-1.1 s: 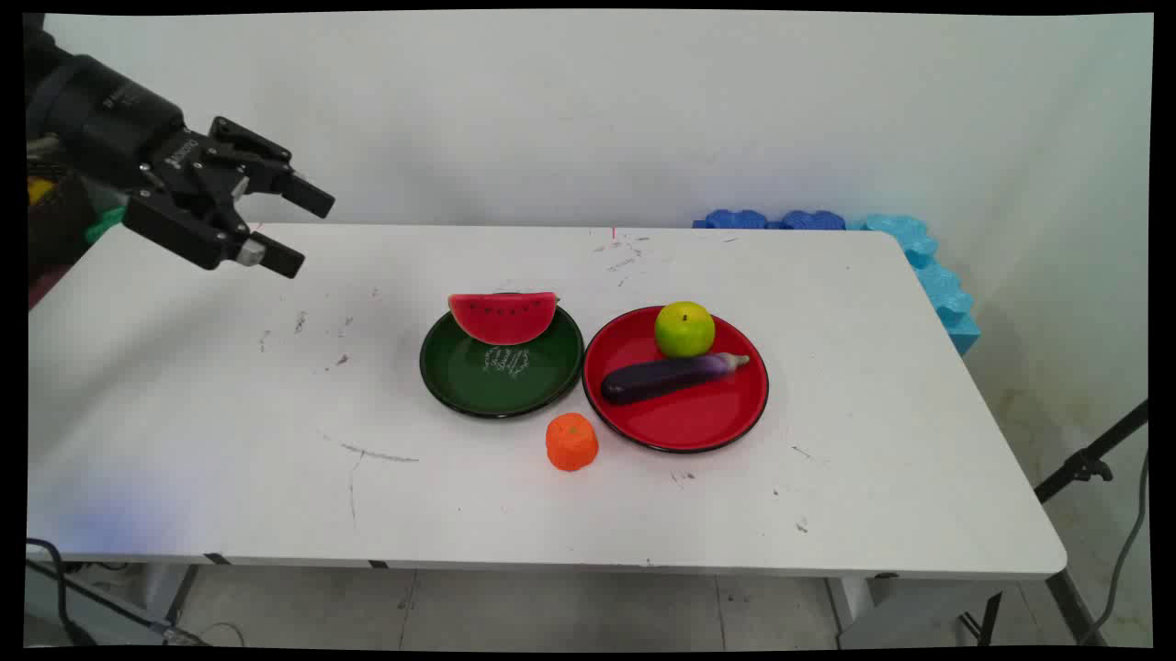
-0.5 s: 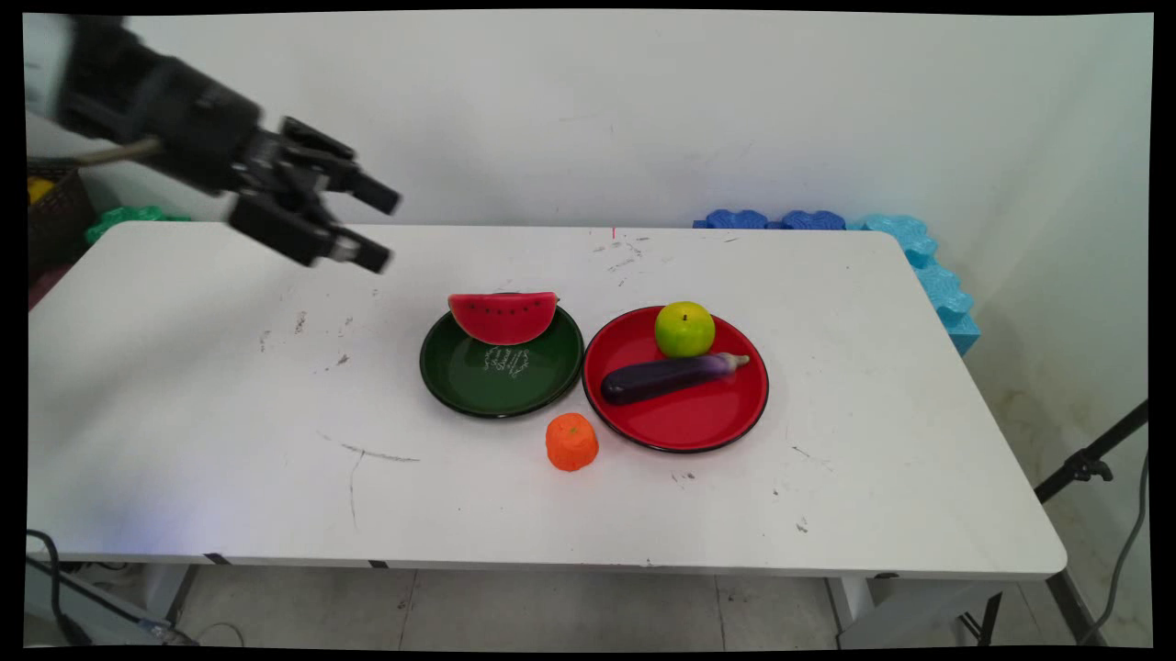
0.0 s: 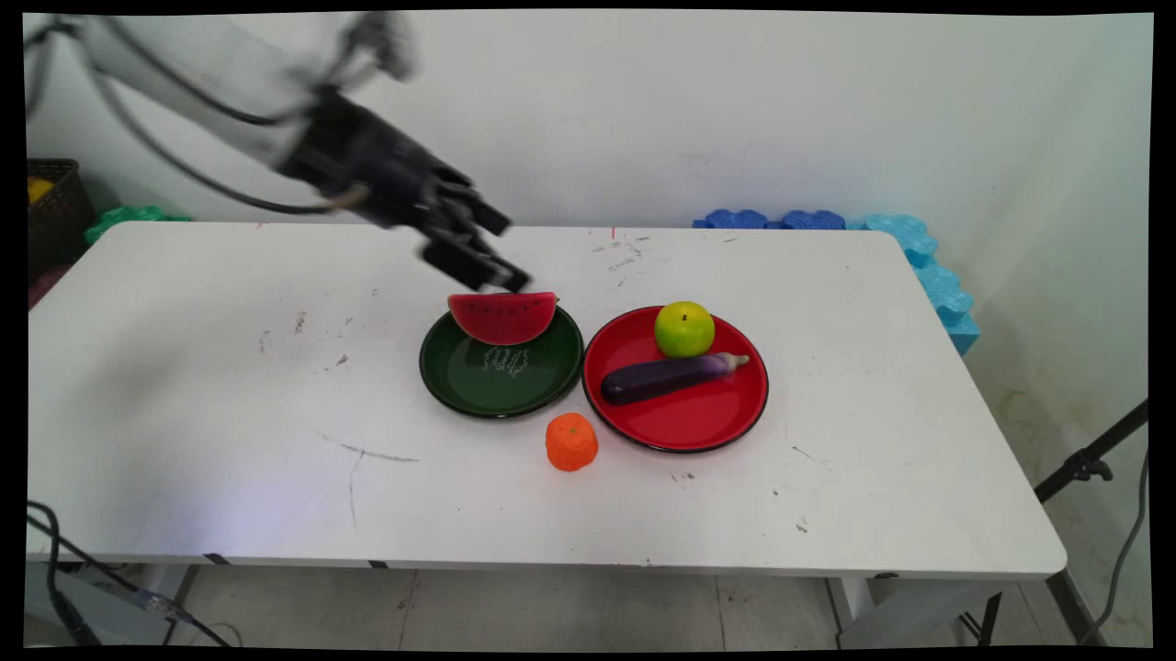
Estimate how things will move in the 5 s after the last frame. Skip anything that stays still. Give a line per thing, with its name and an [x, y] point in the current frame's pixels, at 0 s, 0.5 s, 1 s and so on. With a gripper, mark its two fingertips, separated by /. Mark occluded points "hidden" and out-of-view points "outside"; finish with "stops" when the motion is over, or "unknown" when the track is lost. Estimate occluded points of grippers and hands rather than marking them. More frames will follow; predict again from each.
purple eggplant: [671, 376] [671, 376] [671, 376] [671, 376] [671, 376] [676, 367] [687, 346] [680, 332] [635, 370] [581, 447] [557, 493]
black robot gripper: [526, 285]/[507, 226] [610, 333]/[586, 276] [649, 368]/[630, 318] [657, 380]/[640, 336] [660, 388]/[646, 352] [664, 383]/[652, 351] [670, 363]/[659, 332] [657, 352]/[648, 320] [602, 390]/[599, 355] [534, 465]/[542, 430] [507, 514]/[522, 475]

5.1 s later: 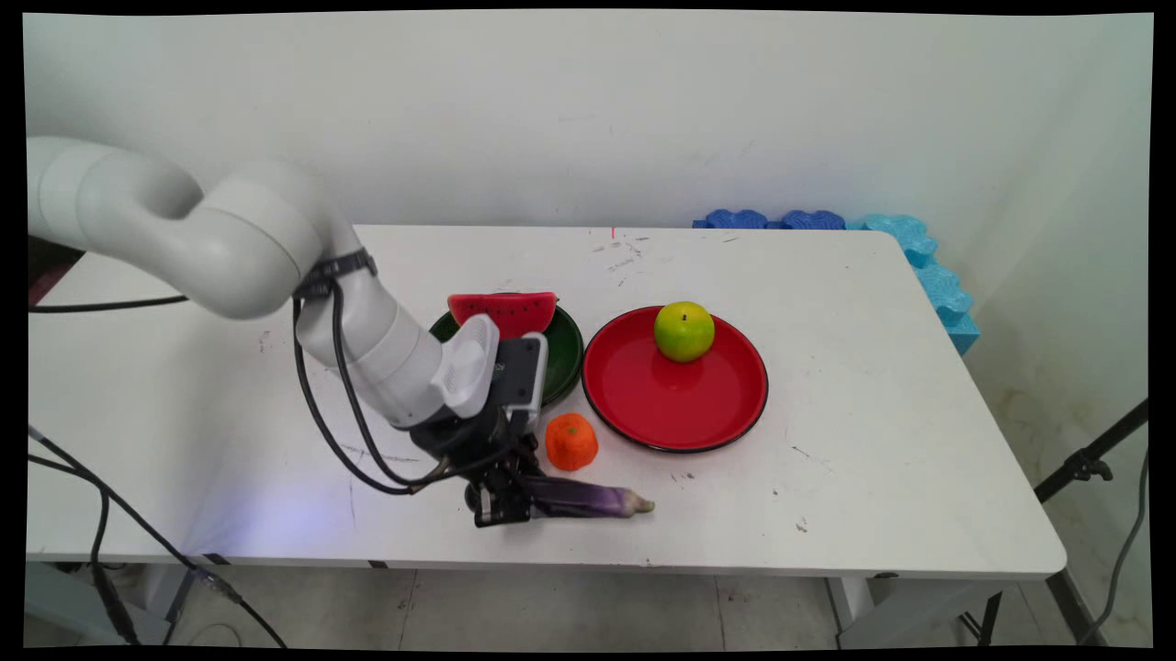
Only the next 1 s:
black robot gripper: [505, 520]/[520, 479] [500, 524]/[516, 479] [507, 536]/[540, 452]

